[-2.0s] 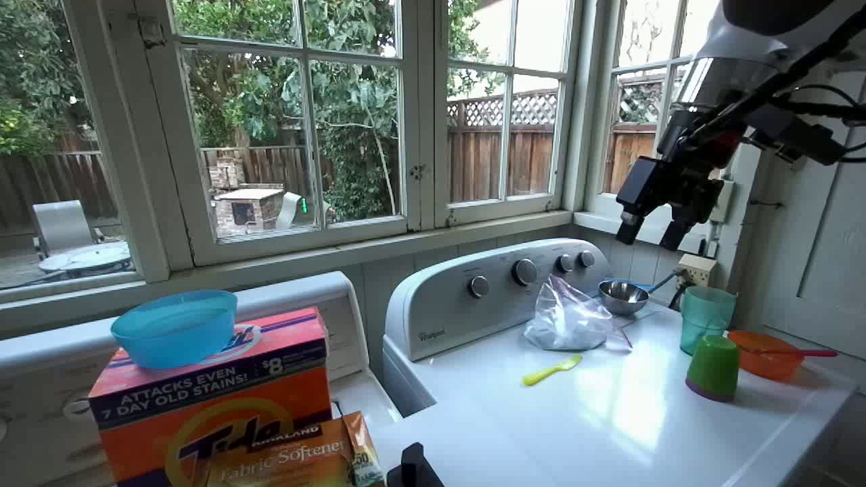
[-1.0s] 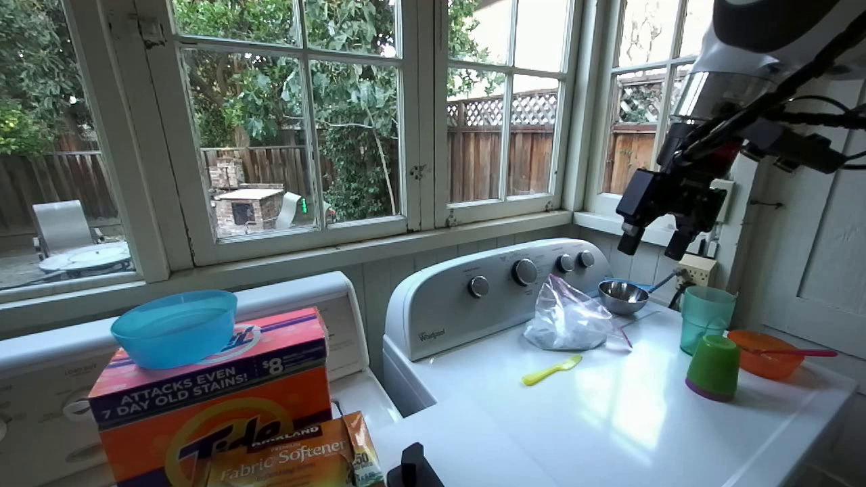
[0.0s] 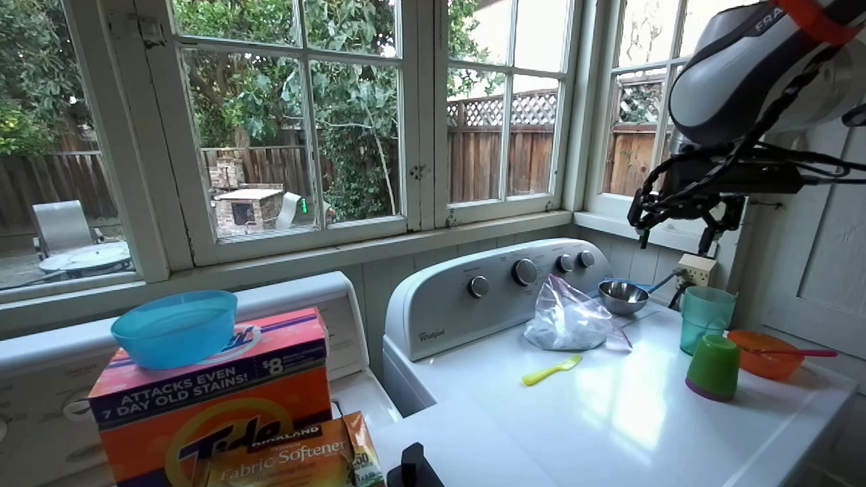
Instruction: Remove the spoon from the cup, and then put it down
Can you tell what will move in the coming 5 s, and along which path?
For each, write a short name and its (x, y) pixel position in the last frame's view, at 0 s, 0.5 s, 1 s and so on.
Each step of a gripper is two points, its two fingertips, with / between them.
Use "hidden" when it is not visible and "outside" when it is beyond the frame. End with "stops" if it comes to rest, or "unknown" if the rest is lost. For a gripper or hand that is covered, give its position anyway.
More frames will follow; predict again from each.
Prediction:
gripper: (700, 250)/(644, 248) (758, 265)/(694, 260) (779, 277)/(713, 271) (778, 269)/(719, 253) (792, 284)/(734, 264) (791, 284)/(734, 264) (786, 291)/(731, 269) (769, 296)/(733, 278) (753, 296)/(740, 289) (753, 303)/(727, 288) (734, 294)/(726, 289)

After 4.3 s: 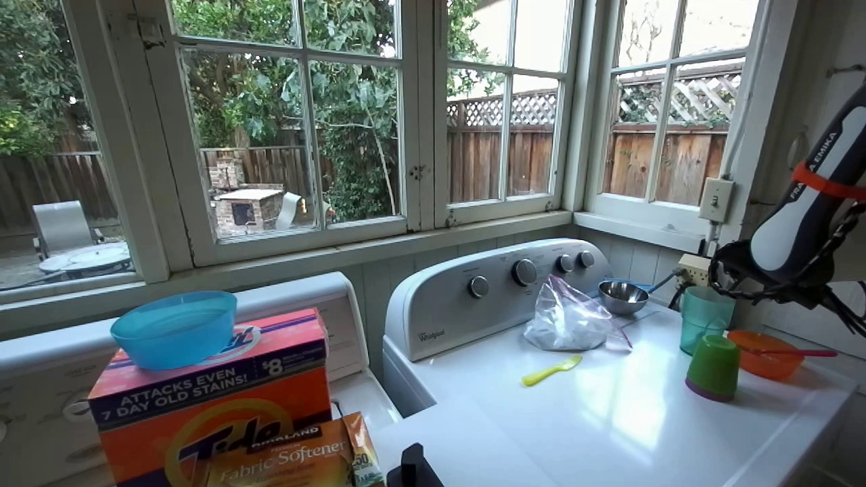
metal spoon: (712, 319) (712, 319) (712, 319) (712, 319) (706, 317) (690, 304) (682, 281) (665, 262) (651, 278) (637, 296) (613, 330)
translucent teal cup: (705, 321) (705, 321) (705, 321) (705, 321) (698, 318) (679, 311) stops
gripper: (752, 302)/(732, 291) (744, 298)/(725, 288) (733, 295)/(724, 289) (733, 294)/(723, 289) (728, 293)/(726, 292) (722, 287)/(720, 286) (728, 255)/(726, 254) (701, 236)/(699, 235) (664, 250)/(662, 249) (650, 283)/(648, 282) (648, 307)/(646, 306)

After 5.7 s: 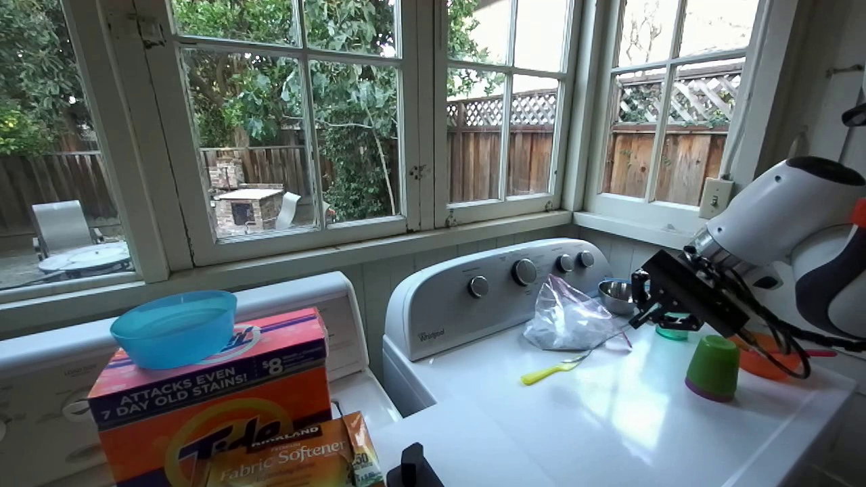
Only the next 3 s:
metal spoon: (597, 346) (574, 354) (578, 379) (578, 393) stops
gripper: (634, 327)/(632, 325) (612, 335)/(611, 333) (616, 358)/(614, 356) (623, 371)/(611, 360) (641, 393)/(604, 362) (668, 398)/(616, 370) (683, 420)/(626, 394)

